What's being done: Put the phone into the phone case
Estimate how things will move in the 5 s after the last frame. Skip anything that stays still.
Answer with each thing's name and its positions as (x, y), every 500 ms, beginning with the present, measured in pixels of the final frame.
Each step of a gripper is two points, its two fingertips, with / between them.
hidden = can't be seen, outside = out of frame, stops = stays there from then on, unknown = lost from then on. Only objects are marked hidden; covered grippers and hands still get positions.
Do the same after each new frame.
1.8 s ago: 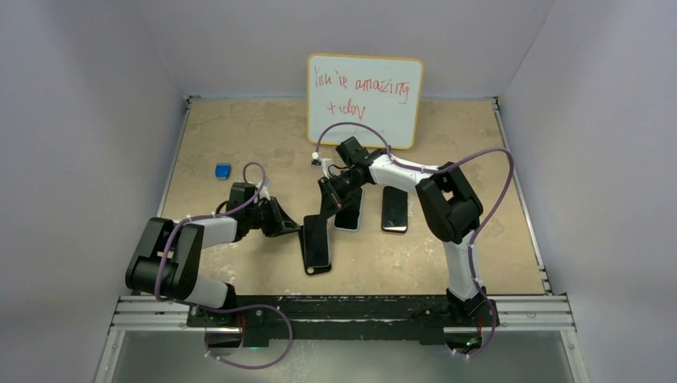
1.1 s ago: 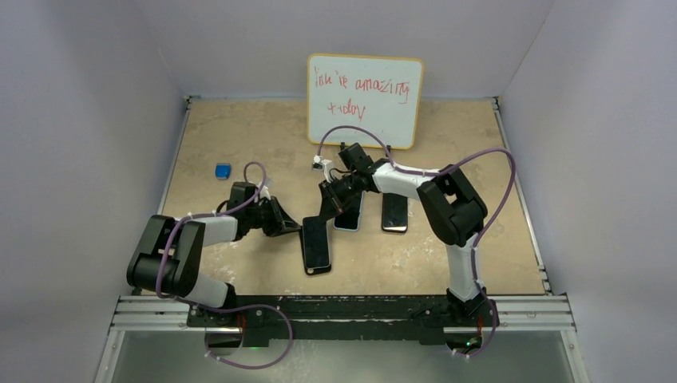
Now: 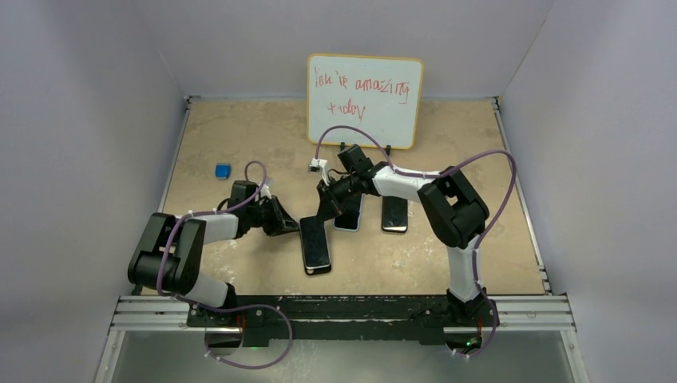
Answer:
robot's left gripper: (300, 226)/(300, 226) (299, 226)/(300, 226) (294, 210)/(299, 207) (292, 221)/(300, 217) (296, 232)/(303, 228) (302, 232)/(304, 231) (299, 235)/(302, 234) stops
robot's right gripper: (317, 222)/(318, 220) (318, 228)/(320, 225) (314, 231)/(323, 220) (323, 220)/(336, 213) (325, 233)/(331, 231) (323, 235)/(327, 234) (313, 241)/(332, 237) (310, 243)/(328, 242) (308, 240)/(327, 242) (306, 239)/(323, 242) (306, 236)/(319, 238)

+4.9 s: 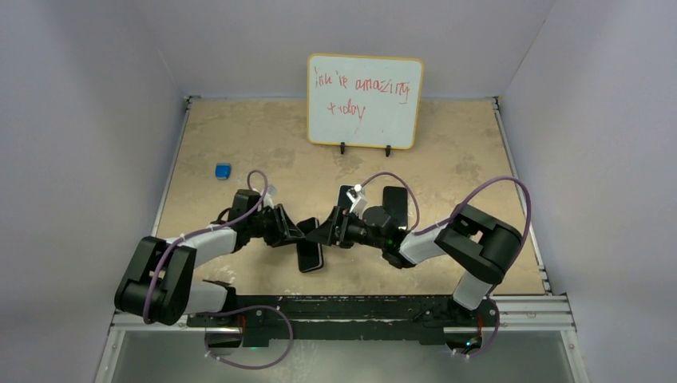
black phone: (309, 244) (307, 244) (307, 244) (307, 244) (306, 243) (307, 242) (314, 219) (313, 212) stops
black phone case: (310, 245) (308, 245) (308, 245) (308, 245) (307, 244) (308, 243) (314, 219) (313, 212) stops
robot's left gripper: (299, 240)/(304, 236) (298, 242)/(303, 239) (298, 242)/(303, 239) (298, 242)/(304, 239) (295, 242)/(302, 238) (292, 242)/(303, 237) (296, 218)/(308, 218) (306, 214)/(311, 216) (312, 219)/(312, 219) stops
robot's right gripper: (306, 236)/(319, 238) (303, 236)/(313, 239) (308, 240)/(310, 241) (305, 240)/(310, 242) (305, 240)/(309, 240) (308, 237)/(309, 237) (324, 209)/(325, 209) (318, 208)/(318, 207) (314, 215)/(316, 213) (320, 230)/(324, 221) (322, 237)/(322, 235)

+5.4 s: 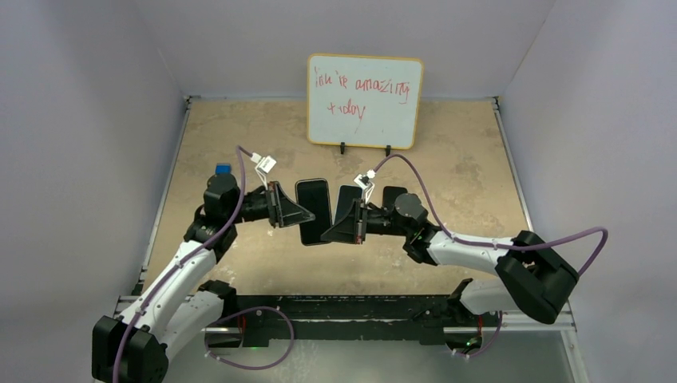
black phone: (315, 212) (314, 218) (313, 223) (313, 226) (314, 224) (318, 224) (321, 239) (320, 240) (319, 237) (319, 230) (320, 224)
black phone case: (315, 212) (314, 218) (313, 223) (313, 226) (314, 224) (318, 224) (321, 239) (320, 240) (319, 237) (319, 230) (320, 224)
robot's left gripper: (312, 213)/(313, 214) (312, 217)/(312, 218) (313, 226)/(313, 227) (313, 228)/(313, 230) (313, 226)/(314, 227) (311, 222)/(314, 226) (310, 214)/(313, 219) (311, 215)/(312, 216) (305, 213)/(311, 217) (308, 216)/(313, 220) (314, 218)/(314, 219)
robot's right gripper: (322, 235)/(322, 234) (323, 230)/(328, 225) (323, 211)/(329, 204) (313, 203)/(318, 197) (317, 199)/(317, 199) (321, 201)/(321, 200) (322, 216)/(322, 215) (322, 215)/(322, 215) (322, 214)/(322, 214) (324, 205)/(324, 205) (327, 201)/(328, 200)

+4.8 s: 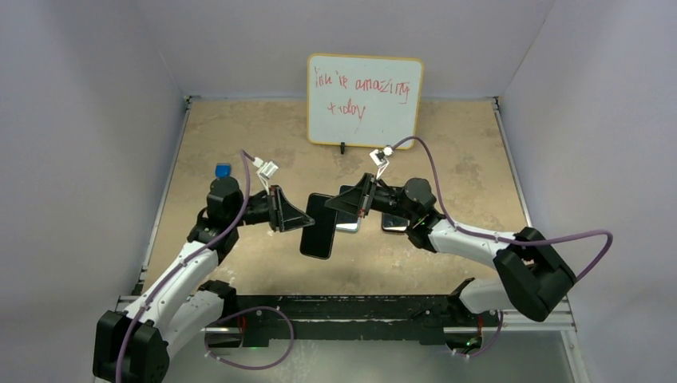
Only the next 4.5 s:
black phone: (319, 225) (322, 222) (323, 215) (323, 214) (309, 203) (300, 201) (296, 207) stops
black phone case: (319, 225) (322, 222) (323, 215) (323, 214) (309, 203) (300, 201) (296, 207) stops
robot's left gripper: (312, 218)/(314, 220) (314, 217)/(315, 217) (314, 209)/(315, 209) (315, 208)/(316, 208) (301, 194)/(302, 193) (294, 195)/(296, 194) (289, 200)/(293, 199) (274, 198)/(291, 193) (270, 180)/(292, 178) (268, 178)/(289, 183)
robot's right gripper: (326, 201)/(326, 201) (327, 201)/(331, 199) (331, 215)/(332, 215) (332, 218)/(335, 219) (340, 216)/(351, 211) (344, 218)/(358, 214) (347, 217)/(362, 213) (351, 218)/(369, 217) (358, 199)/(380, 203) (372, 180)/(395, 183)

